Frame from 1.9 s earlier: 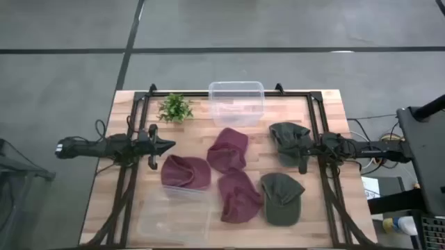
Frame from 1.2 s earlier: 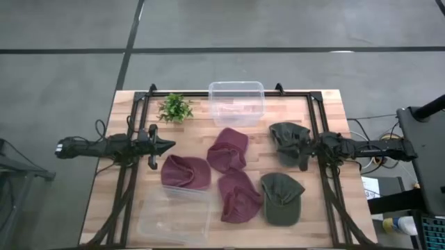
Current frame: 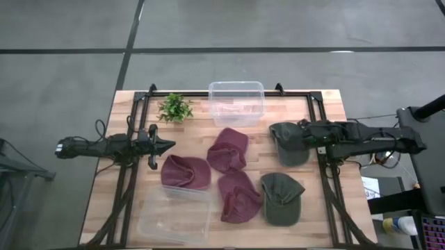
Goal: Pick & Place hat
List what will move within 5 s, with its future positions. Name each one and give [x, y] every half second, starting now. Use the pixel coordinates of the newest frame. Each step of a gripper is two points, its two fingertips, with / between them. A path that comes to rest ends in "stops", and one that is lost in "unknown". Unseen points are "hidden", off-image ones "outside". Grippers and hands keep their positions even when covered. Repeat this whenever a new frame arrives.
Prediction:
dark green cap: [290, 144] [290, 144] [290, 144] [290, 144] [290, 144] [288, 143] [278, 139] [267, 131] [252, 117] [237, 102] [231, 92]
robot's right gripper: [280, 147]/[284, 146] [292, 150]/[300, 148] [306, 153]/[313, 149] [292, 168]/[298, 162] [279, 167]/[285, 162] [283, 165]/[284, 164] [287, 155]/[287, 155] [288, 148]/[288, 148] [266, 109]/[267, 109] [256, 102]/[256, 101] [256, 100]/[256, 99]

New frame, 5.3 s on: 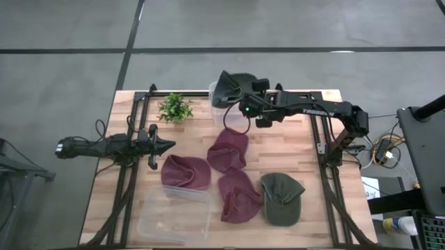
dark green cap: [235, 90] [237, 94] [236, 102] [235, 106] stops
robot's right gripper: [256, 100]/[256, 100] [255, 101]/[255, 100] [255, 102]/[255, 95] [261, 103]/[262, 94] [268, 130]/[272, 122] [269, 164]/[274, 158] [262, 182]/[270, 179] [261, 203]/[270, 202] [254, 211]/[262, 210] [261, 211]/[267, 211] [262, 213]/[267, 211]

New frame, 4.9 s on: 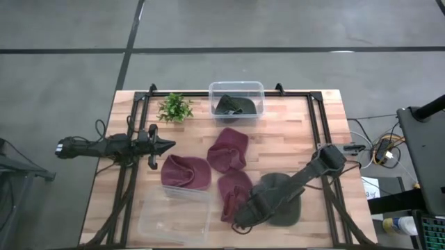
dark green cap: [282, 199] [276, 195] [270, 192] [245, 175] [239, 134] [233, 93] [231, 79] [234, 83] [236, 87] [235, 99] [235, 99]
robot's right gripper: [261, 213]/[267, 212] [267, 211]/[268, 211] [266, 206]/[266, 206] [250, 192]/[250, 192] [235, 144]/[235, 144] [241, 104]/[242, 103] [254, 92]/[254, 92] [248, 98]/[249, 98] [249, 100]/[249, 100] [250, 101]/[250, 96] [247, 107]/[251, 99]

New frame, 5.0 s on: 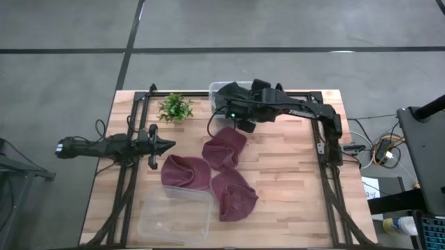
maroon cap: [234, 196] [234, 196] [234, 196] [234, 196] [235, 196] [240, 194] [227, 191] [202, 190] [177, 189] [181, 202] [185, 213]
robot's right gripper: [247, 107]/[251, 99] [237, 141]/[241, 137] [240, 175]/[244, 171] [243, 179]/[246, 176] [243, 182]/[246, 179] [247, 179]/[247, 179] [237, 173]/[237, 173] [206, 163]/[206, 162] [192, 175]/[192, 175] [193, 190]/[193, 190] [197, 193]/[197, 193]

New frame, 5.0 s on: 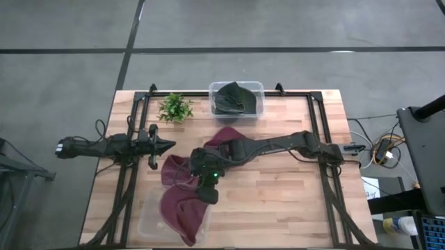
maroon cap: [185, 212] [186, 213] [207, 208] [229, 204] [234, 203] [233, 203] [233, 203] [235, 206] [234, 206] [230, 203] [215, 205]
robot's left gripper: [176, 144]/[176, 144] [176, 144]/[176, 144] [176, 144]/[176, 144] [171, 139]/[171, 139] [170, 150]/[169, 148] [194, 170]/[196, 168] [208, 176]/[211, 175] [210, 184]/[212, 184] [210, 183]/[212, 183] [211, 184]/[212, 184] [201, 189]/[201, 189]
robot's right gripper: [197, 193]/[197, 193] [195, 194]/[195, 194] [225, 186]/[225, 186] [244, 183]/[244, 183] [243, 184]/[243, 184] [242, 182]/[242, 182] [240, 182]/[240, 181] [238, 181]/[238, 181] [240, 184]/[240, 184] [234, 181]/[234, 181] [237, 180]/[238, 177]

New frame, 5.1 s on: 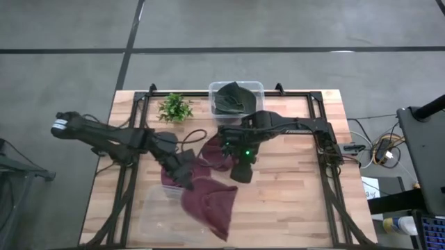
maroon cap: [210, 206] [179, 198] [177, 212] [180, 215] stops
robot's left gripper: [193, 190]/[193, 190] [160, 185]/[160, 185] [161, 200]/[161, 201] [160, 207]/[163, 209] [161, 200]/[164, 202] [166, 168]/[165, 170] [161, 159]/[160, 161] [161, 157]/[160, 160] [162, 151]/[161, 153] stops
robot's right gripper: [239, 178]/[241, 173] [238, 172]/[240, 163] [238, 169]/[239, 160] [238, 167]/[239, 158] [235, 165]/[239, 156] [223, 173]/[229, 164] [214, 196]/[220, 189] [232, 182]/[238, 176] [250, 154]/[256, 156] [241, 150]/[247, 153] [233, 151]/[238, 153]

